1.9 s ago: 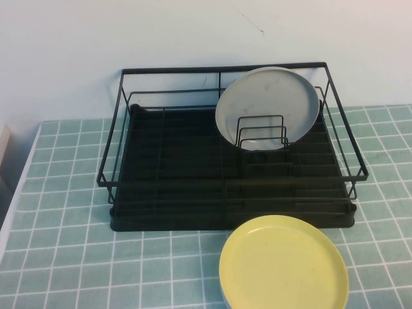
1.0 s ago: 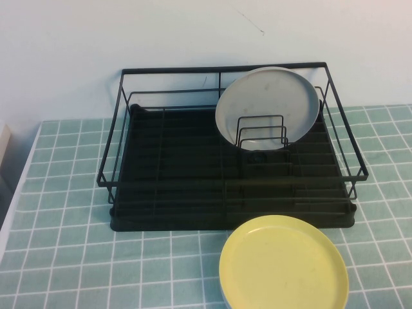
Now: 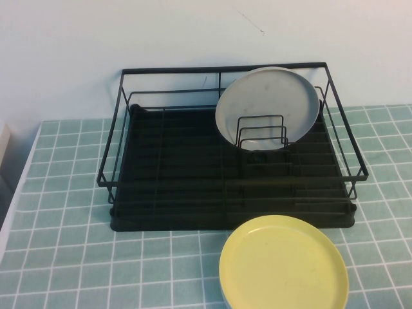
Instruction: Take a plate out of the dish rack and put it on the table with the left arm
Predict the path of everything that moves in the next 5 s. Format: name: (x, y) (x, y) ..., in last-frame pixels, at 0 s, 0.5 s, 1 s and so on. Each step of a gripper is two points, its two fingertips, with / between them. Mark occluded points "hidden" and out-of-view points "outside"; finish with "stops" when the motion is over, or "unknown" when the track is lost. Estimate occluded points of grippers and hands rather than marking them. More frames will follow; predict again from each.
gray plate: (267, 108) (267, 108) (267, 108) (267, 108) (267, 108) (267, 108) (278, 84) (307, 25) (333, 77) (357, 202) (340, 236)
robot's left gripper: outside outside outside outside (189, 10)/(207, 12) (226, 74)/(250, 80) (243, 103)/(252, 105) (266, 12)/(271, 13) (259, 36)/(264, 33) (313, 208)/(320, 208) (278, 247)/(284, 245)

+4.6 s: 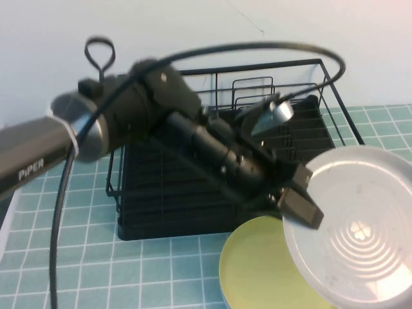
gray plate: (362, 227) (334, 238) (307, 249) (289, 260) (286, 268) stops
robot's left gripper: (314, 225)/(321, 225) (270, 256)/(275, 254) (261, 272)/(266, 270) (249, 272)/(264, 268) (203, 276)/(234, 271) (138, 238)/(140, 239) (2, 237)/(2, 237) outside outside outside outside

